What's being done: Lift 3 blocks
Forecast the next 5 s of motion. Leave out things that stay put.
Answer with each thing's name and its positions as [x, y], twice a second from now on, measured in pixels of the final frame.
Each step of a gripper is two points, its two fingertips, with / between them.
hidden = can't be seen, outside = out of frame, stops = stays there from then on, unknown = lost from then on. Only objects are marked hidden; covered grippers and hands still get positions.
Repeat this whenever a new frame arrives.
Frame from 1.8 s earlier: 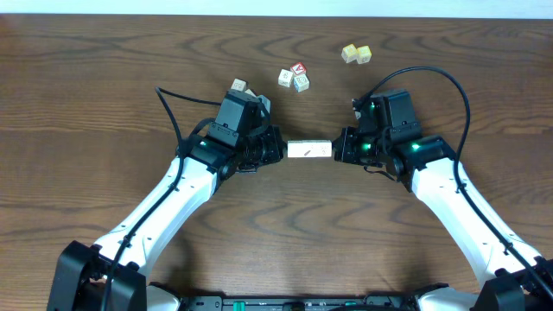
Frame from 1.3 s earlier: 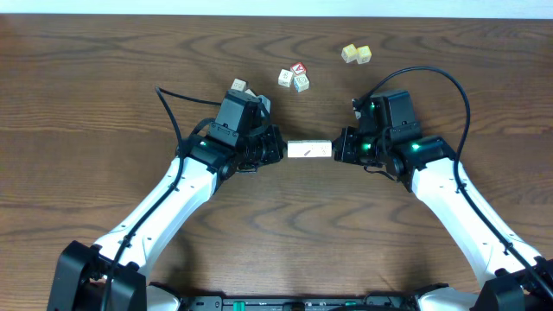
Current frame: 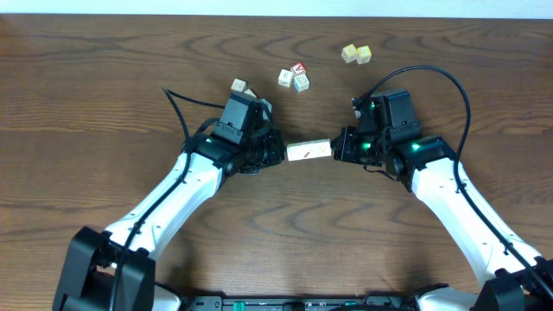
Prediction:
white picture block: [295, 152] [296, 155] [294, 164] [293, 165] [294, 166] [295, 168] [297, 170] [298, 173] stops
white picture block: [308, 150] [309, 155] [307, 160] [306, 161] [307, 163] [308, 165] [310, 169] [311, 172] [310, 174] stops
white picture block: [323, 149] [323, 155] [321, 155] [319, 156] [320, 161] [321, 163] [323, 168] [324, 173] [322, 173] [320, 176] [319, 179]
robot's left gripper: [286, 151]/[287, 151] [287, 153]/[288, 152] [286, 166]/[287, 166] [285, 166]/[286, 165] [286, 166]/[287, 166] [288, 169]/[289, 169] [288, 168]/[289, 168] [291, 172]/[293, 172] [289, 180]/[290, 179] [282, 172]/[284, 172] [275, 172]/[276, 172]
robot's right gripper: [330, 144]/[330, 144] [328, 151]/[328, 151] [325, 150]/[325, 150] [324, 152]/[324, 152] [325, 155]/[325, 155] [326, 159]/[326, 159] [328, 172]/[328, 172] [331, 173]/[331, 173] [328, 172]/[328, 172] [324, 183]/[324, 183] [333, 185]/[333, 185]

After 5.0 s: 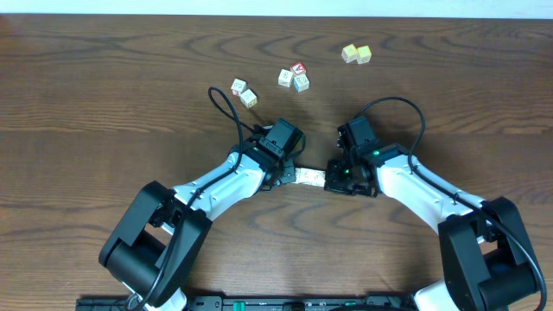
robot's left gripper: [275, 172]/[276, 172] [241, 160]/[251, 158] [199, 169]/[234, 160] stops
robot's right gripper: [333, 185]/[333, 185] [348, 172]/[349, 172] [344, 202]/[391, 205] [339, 209]/[386, 211] [339, 208]/[385, 211] [353, 173]/[395, 171] [382, 179]/[424, 172] [384, 179]/[426, 169] [396, 176]/[438, 176] stops

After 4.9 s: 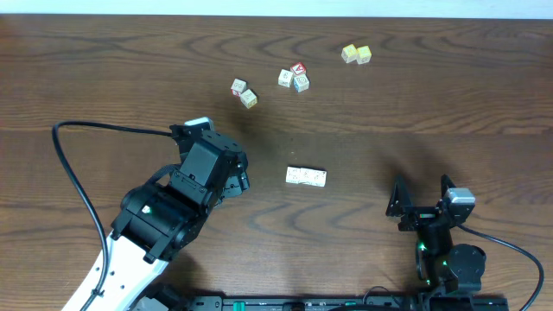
robot's left gripper: [199, 169]/[235, 160] [199, 169]/[235, 160] [196, 172]/[232, 169] [178, 177]/[212, 181] [161, 185]/[196, 189] [160, 177]/[195, 181] [148, 177]/[183, 177] [138, 180]/[172, 176] stops

